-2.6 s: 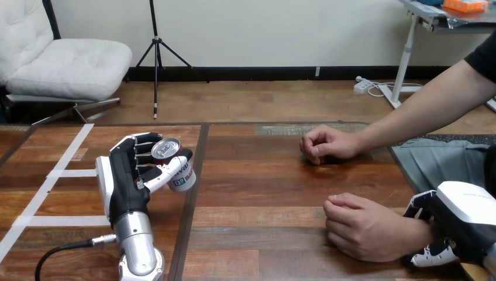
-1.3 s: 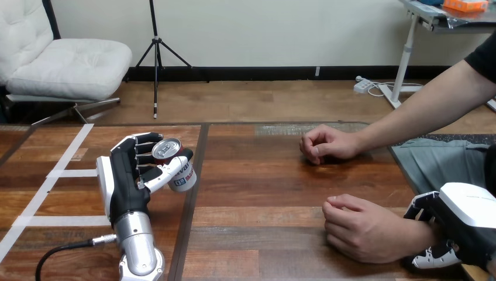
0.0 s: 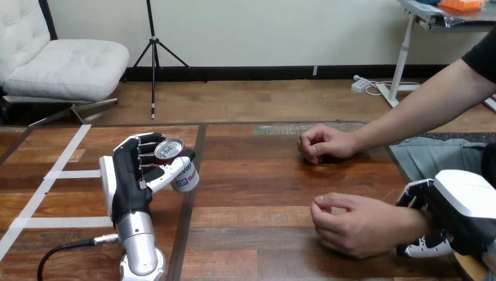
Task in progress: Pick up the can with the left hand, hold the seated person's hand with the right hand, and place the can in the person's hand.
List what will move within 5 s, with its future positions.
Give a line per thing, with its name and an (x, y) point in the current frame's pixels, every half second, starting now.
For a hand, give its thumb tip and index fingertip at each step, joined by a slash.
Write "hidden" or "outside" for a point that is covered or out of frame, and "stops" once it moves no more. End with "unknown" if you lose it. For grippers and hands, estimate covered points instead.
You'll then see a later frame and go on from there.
red and white drink can: (177, 165) (187, 161) (198, 158) (216, 156) (234, 155) (253, 154) (262, 159) (272, 164) (279, 168) (282, 170) (284, 171)
left robot hand: (193, 153)/(164, 137) (203, 150)/(175, 132) (213, 147)/(186, 127) (231, 147)/(206, 125) (250, 147)/(226, 122) (268, 147)/(246, 120) (279, 153)/(256, 124) (289, 160)/(267, 129) (297, 165)/(275, 132) (300, 168)/(279, 135) (302, 169)/(281, 136)
right robot hand: (398, 250)/(398, 208) (395, 245)/(394, 203) (392, 239)/(391, 197) (392, 242)/(391, 200) (392, 245)/(391, 203) (392, 248)/(391, 206) (390, 245)/(389, 203) (388, 242)/(388, 201) (386, 239)/(386, 198) (384, 236)/(383, 195) (382, 233)/(381, 192)
human hand (nearer to camera) on the right: (315, 199)/(312, 208) (313, 194)/(310, 202) (311, 188)/(308, 196) (311, 193)/(308, 201) (311, 197)/(308, 205) (312, 202)/(308, 210) (312, 193)/(297, 210) (312, 184)/(287, 210) (311, 177)/(279, 209) (308, 173)/(274, 208) (306, 169)/(270, 204)

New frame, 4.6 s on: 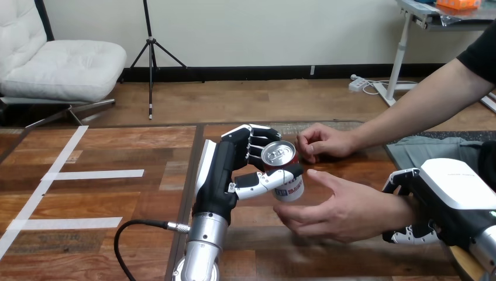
red and white drink can: (283, 171) (284, 172) (288, 174) (293, 180) (298, 186) (301, 192) (302, 194) (303, 193) (304, 190) (306, 188) (307, 186)
left robot hand: (301, 168)/(280, 135) (302, 169)/(281, 136) (305, 172)/(285, 138) (311, 179)/(293, 145) (318, 186)/(300, 152) (321, 194)/(304, 158) (323, 196)/(306, 160) (324, 196)/(307, 158) (323, 195)/(306, 154) (323, 193)/(306, 151) (326, 195)/(301, 142)
right robot hand: (384, 236)/(383, 194) (381, 233)/(381, 191) (378, 227)/(378, 186) stops
human hand (nearer to camera) on the right: (308, 172)/(274, 207) (305, 168)/(270, 203) (303, 159)/(268, 195) (305, 165)/(274, 200) (308, 170)/(280, 205) (308, 177)/(283, 210) (310, 178)/(285, 212) (311, 177)/(285, 208) (312, 176)/(285, 201) (313, 174)/(285, 194) (313, 173)/(285, 190)

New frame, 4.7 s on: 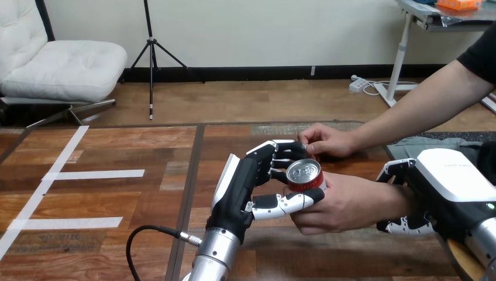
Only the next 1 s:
left robot hand: (322, 193)/(305, 149) (329, 196)/(298, 138) (336, 200)/(291, 127)

